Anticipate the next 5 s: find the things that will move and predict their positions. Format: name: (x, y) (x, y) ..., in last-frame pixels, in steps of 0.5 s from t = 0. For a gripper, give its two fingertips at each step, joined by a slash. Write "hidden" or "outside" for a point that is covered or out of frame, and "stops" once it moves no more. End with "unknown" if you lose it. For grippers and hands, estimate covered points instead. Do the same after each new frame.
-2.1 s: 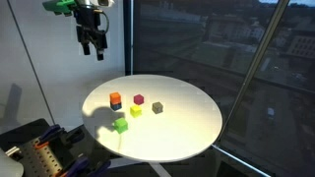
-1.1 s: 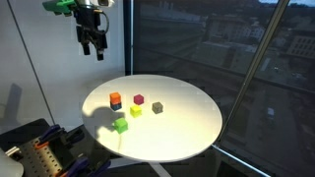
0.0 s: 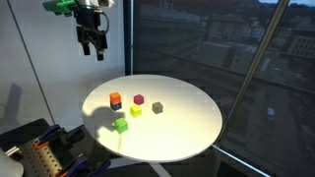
gripper: (100, 61)/(88, 56) (105, 59)/(92, 55) (111, 54)/(99, 49) (116, 58)/(104, 52) (121, 63)/(110, 58) (125, 66)/(114, 62) (124, 73)/(114, 69) (124, 79)/(113, 75) (123, 84)/(112, 79) (123, 84)/(112, 79) (122, 86)/(111, 82)

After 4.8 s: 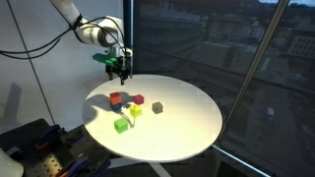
orange cube: (115, 98) (115, 98) (115, 98) (115, 98) (115, 98) (115, 98) (115, 98) (115, 98) (116, 95) (117, 91) (120, 90)
gripper: (122, 85)/(112, 81) (122, 89)/(112, 86) (118, 95)/(109, 90) (116, 96)/(108, 90) (117, 95)/(111, 88) (118, 97)/(112, 91) (119, 100)/(113, 94) (118, 101)/(114, 97) (116, 100)/(113, 97) (119, 94)/(116, 91) (123, 93)/(119, 90)

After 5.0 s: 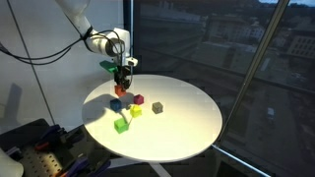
orange cube: (120, 90) (126, 93) (129, 95) (131, 97) (133, 99) (135, 101) (137, 101) stops
gripper: (123, 93)/(119, 90) (129, 95)/(125, 92) (132, 97)/(129, 94) (133, 100)/(130, 96) (134, 103)/(131, 99) (137, 103)/(134, 100) (139, 103)/(136, 100) stops

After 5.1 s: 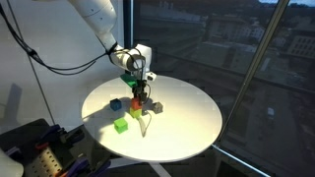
gripper: (140, 105)/(135, 101) (141, 105)/(135, 99) (141, 101)/(134, 95) (138, 97)/(131, 91) (131, 98)/(124, 91) (129, 95)/(122, 89) (128, 93)/(120, 87) (125, 92)/(118, 86) (125, 92)/(117, 86) (125, 92)/(117, 86) (122, 90)/(114, 85)

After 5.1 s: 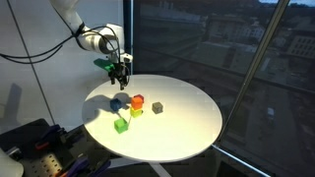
gripper: (122, 90)/(114, 85) (120, 90)/(112, 85) (120, 93)/(112, 88) (120, 96)/(112, 91) (119, 97)/(112, 92) (120, 100)/(112, 95) (121, 101)/(113, 96) (120, 103)/(113, 97) (120, 104)/(113, 99) stops

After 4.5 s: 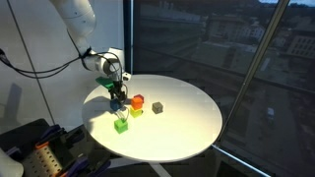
dark blue cube: (116, 105) (116, 105) (116, 105) (116, 104) (117, 102) (117, 100) (117, 95) (116, 91) (116, 87) (116, 84) (117, 84)
gripper: (120, 105)/(113, 100) (120, 106)/(113, 101) (119, 106)/(114, 102) (119, 106)/(114, 103) (119, 105)/(115, 102) (120, 101)/(115, 97) (120, 96)/(115, 93) (119, 91)/(114, 89) (119, 87)/(114, 85) (119, 84)/(114, 81) (120, 83)/(115, 80)

